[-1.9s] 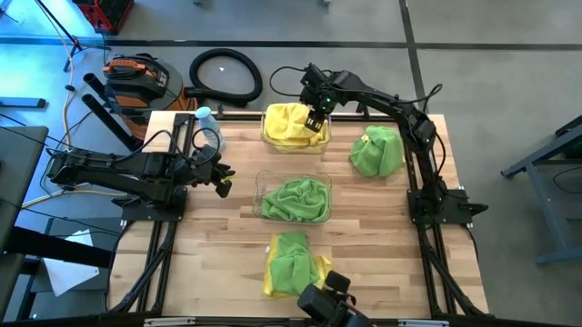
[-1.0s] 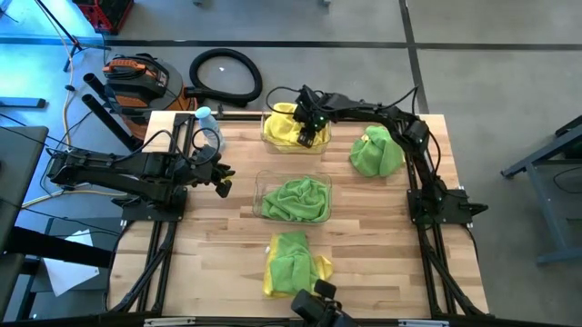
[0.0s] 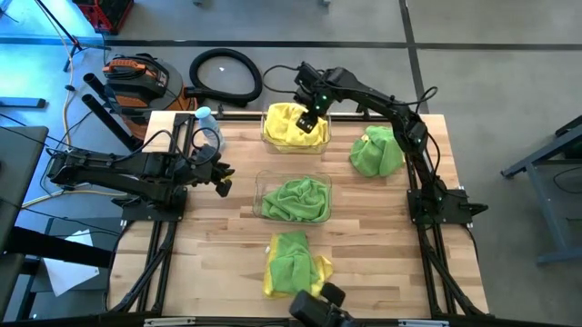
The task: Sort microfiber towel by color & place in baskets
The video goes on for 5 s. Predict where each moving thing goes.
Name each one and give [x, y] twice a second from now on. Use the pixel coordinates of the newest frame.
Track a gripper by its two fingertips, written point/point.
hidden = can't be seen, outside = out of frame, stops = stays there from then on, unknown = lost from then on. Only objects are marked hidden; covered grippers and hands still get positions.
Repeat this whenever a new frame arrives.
green microfiber towel: [293, 264] [293, 264] [293, 264] [293, 264] [293, 264] [293, 264] [293, 264] [294, 263] [294, 255] [288, 239] [281, 215]
robot's left gripper: [230, 166]/[234, 170] [231, 168]/[234, 173] [232, 173]/[235, 178] [233, 176]/[235, 181] [233, 177]/[235, 183] [234, 182]/[235, 187] stops
robot's right gripper: [304, 124]/[308, 118] [308, 129]/[313, 123] [307, 154]/[314, 147] [308, 186]/[315, 180] [313, 231]/[320, 224] [307, 267]/[311, 258] [297, 272]/[300, 262] [291, 274]/[292, 271] [300, 262]/[300, 262] [299, 232]/[299, 232] [293, 179]/[293, 179]

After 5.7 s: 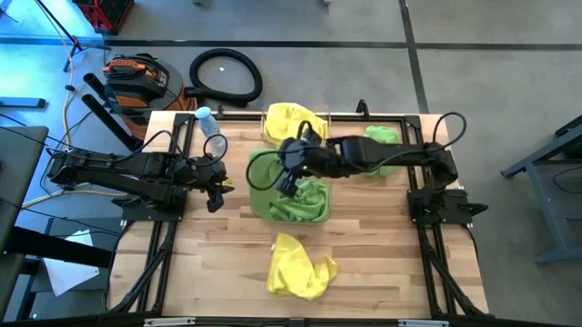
green microfiber towel: [271, 183] [272, 188] [273, 192] [273, 196] stops
robot's left gripper: [233, 182]/[234, 188] [232, 182]/[233, 188] [232, 182]/[233, 188] [232, 183]/[234, 188] [232, 183]/[233, 188] [232, 183]/[233, 188] [232, 183]/[233, 188] [234, 183]/[235, 188] [255, 196]/[257, 202] [286, 217]/[288, 223] [300, 230]/[303, 237]
robot's right gripper: [280, 161]/[280, 161] [296, 173]/[296, 173] [277, 185]/[277, 185] [275, 192]/[275, 192] [274, 195]/[274, 195] [274, 198]/[277, 193] [275, 195]/[278, 188] [293, 204]/[296, 196] [343, 212]/[347, 205] [366, 223]/[368, 216] [370, 228]/[371, 221]

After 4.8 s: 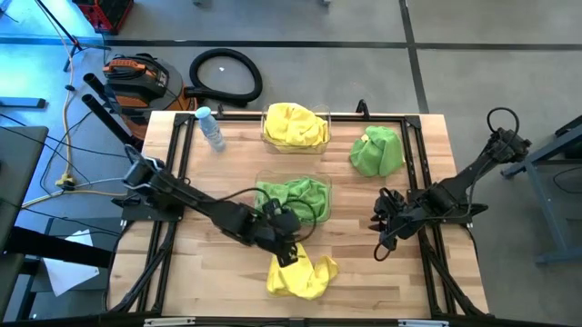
yellow microfiber towel: [299, 270] [299, 270] [299, 270] [300, 271] [301, 259] [287, 180] [273, 104] [286, 122] [289, 124] [292, 126] [293, 127]
robot's left gripper: [297, 227]/[300, 234] [302, 233]/[304, 240] [295, 257]/[296, 264] [288, 269]/[289, 273] [288, 256]/[288, 256] [280, 174]/[280, 174] [266, 102]/[266, 102] [289, 118]/[289, 118] [289, 134]/[289, 134] stops
robot's right gripper: [370, 228]/[371, 221] [370, 228]/[371, 221] [370, 227]/[371, 220] [369, 226]/[371, 219] [369, 225]/[370, 218] [369, 225]/[370, 217] [365, 216]/[367, 209] [359, 203]/[362, 197] [357, 197]/[361, 192] stops

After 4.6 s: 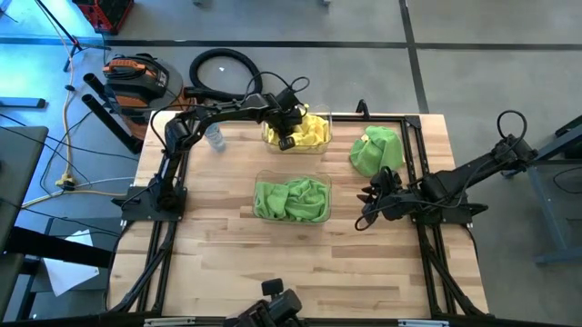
robot's left gripper: [291, 134]/[291, 134] [290, 128]/[291, 132] [289, 114]/[290, 119] [289, 114]/[291, 119] [291, 120]/[292, 125] [292, 132]/[293, 136] [293, 131]/[294, 135] [289, 117]/[290, 121] [283, 116]/[284, 121] [285, 121]/[286, 126] [293, 134]/[294, 138]
robot's right gripper: [357, 196]/[361, 191] [357, 196]/[361, 191] [357, 196]/[362, 191] [357, 196]/[362, 191] [357, 196]/[361, 191] [357, 196]/[361, 191] [357, 196]/[361, 191] [357, 195]/[361, 190] [351, 179]/[356, 175] [352, 157]/[359, 154] [358, 134]/[368, 130]

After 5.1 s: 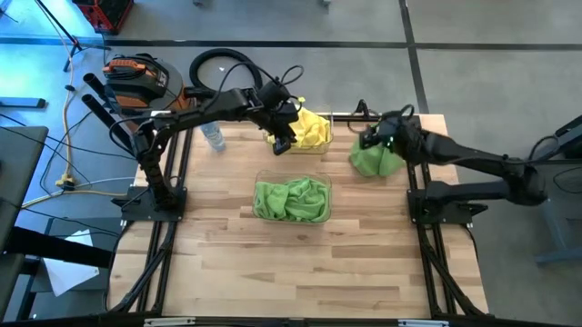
green microfiber towel: [376, 152] [376, 152] [376, 155] [376, 157] [376, 151] [355, 146] [330, 141] [306, 158] [293, 179] [288, 190] [287, 195]
robot's left gripper: [295, 136]/[296, 141] [298, 143]/[299, 148] [301, 152]/[302, 157] [296, 161]/[297, 164] [264, 157]/[265, 160] [241, 168]/[242, 171] [230, 171]/[230, 174] [224, 172]/[225, 175] [224, 175]/[224, 177] stops
robot's right gripper: [365, 127]/[375, 124] [380, 139]/[391, 138] [379, 150]/[389, 148] [382, 155]/[383, 155] [383, 150]/[383, 150] [381, 122]/[381, 122] [341, 126]/[341, 126] [310, 148]/[310, 148] [298, 173]/[298, 173] [289, 194]/[289, 194] [282, 206]/[282, 206]

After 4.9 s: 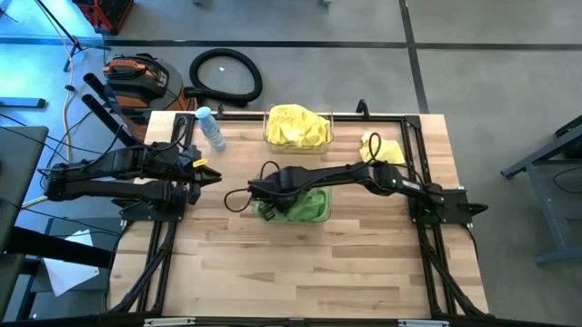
robot's right gripper: [282, 204]/[282, 204] [278, 208]/[278, 208] [280, 211]/[284, 207] [280, 207]/[286, 204] [283, 194]/[288, 190] [316, 165]/[317, 165] [360, 147]/[360, 147] [377, 142]/[385, 142] [376, 150]/[389, 149] [371, 160]/[382, 159] [368, 154]/[369, 154]

